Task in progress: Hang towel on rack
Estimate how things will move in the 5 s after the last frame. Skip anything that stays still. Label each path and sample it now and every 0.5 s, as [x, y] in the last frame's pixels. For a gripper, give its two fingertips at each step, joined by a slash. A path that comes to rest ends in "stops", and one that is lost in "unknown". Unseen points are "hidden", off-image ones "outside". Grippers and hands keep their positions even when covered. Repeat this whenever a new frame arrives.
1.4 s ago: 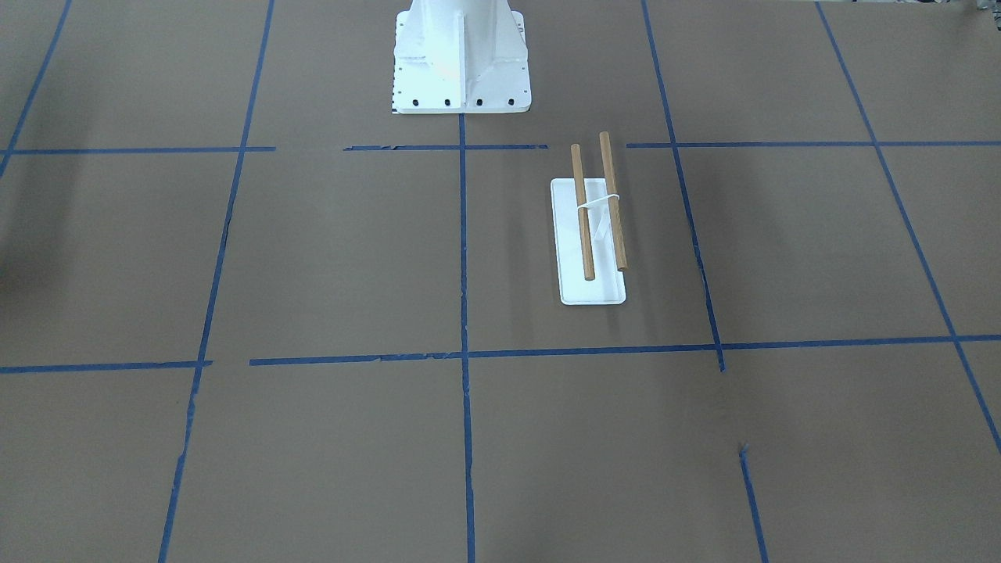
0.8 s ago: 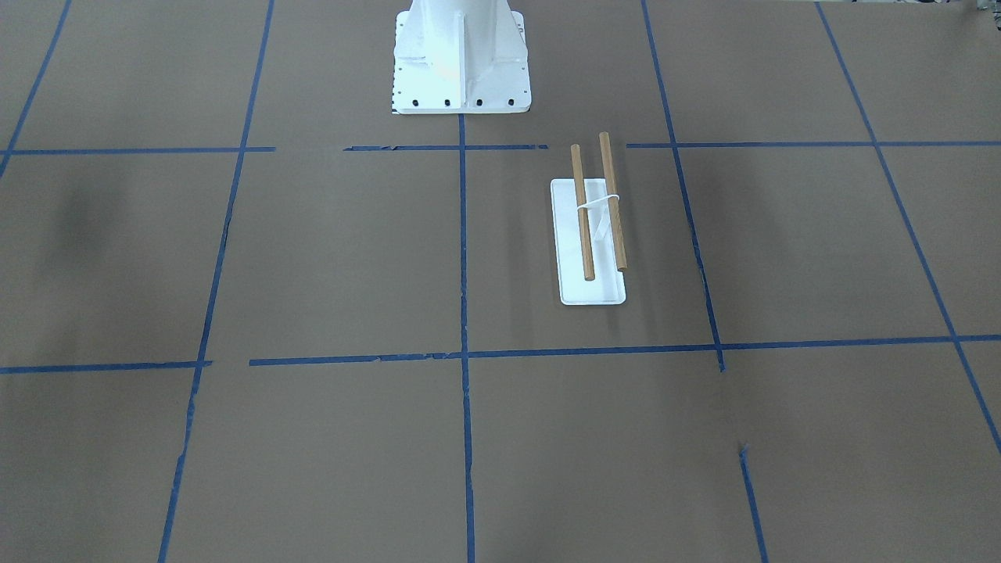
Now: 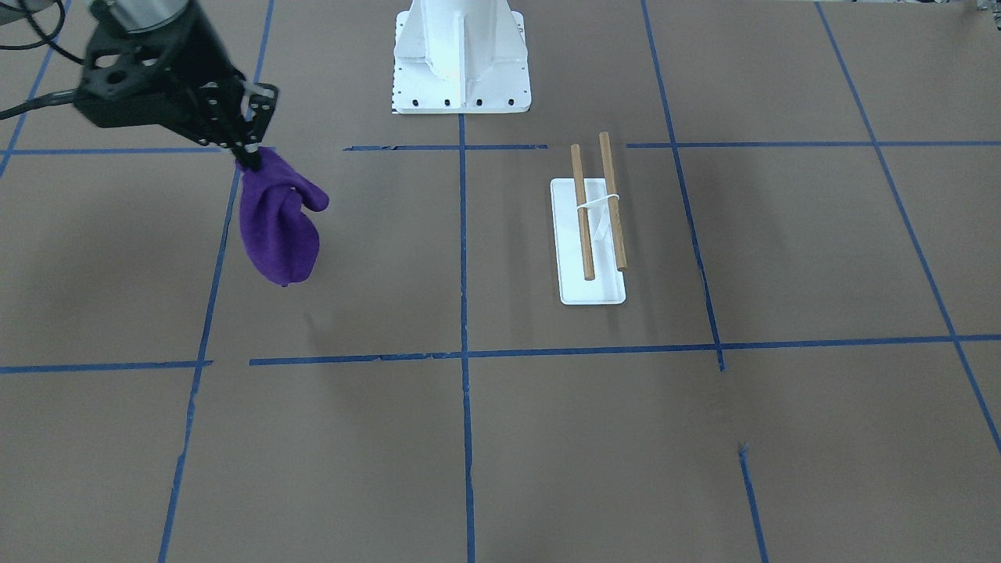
purple towel: [280, 217] [416, 200] [515, 187] [593, 176] [607, 181] [599, 191] stops
black robot gripper: [253, 158]/[250, 164] [409, 140]/[410, 145] [524, 126]/[528, 130] [616, 115]/[621, 119] [628, 120]/[642, 126] [612, 127]/[641, 140] [549, 130]/[604, 156] [388, 170]/[418, 197] [227, 210]/[231, 239] outside outside

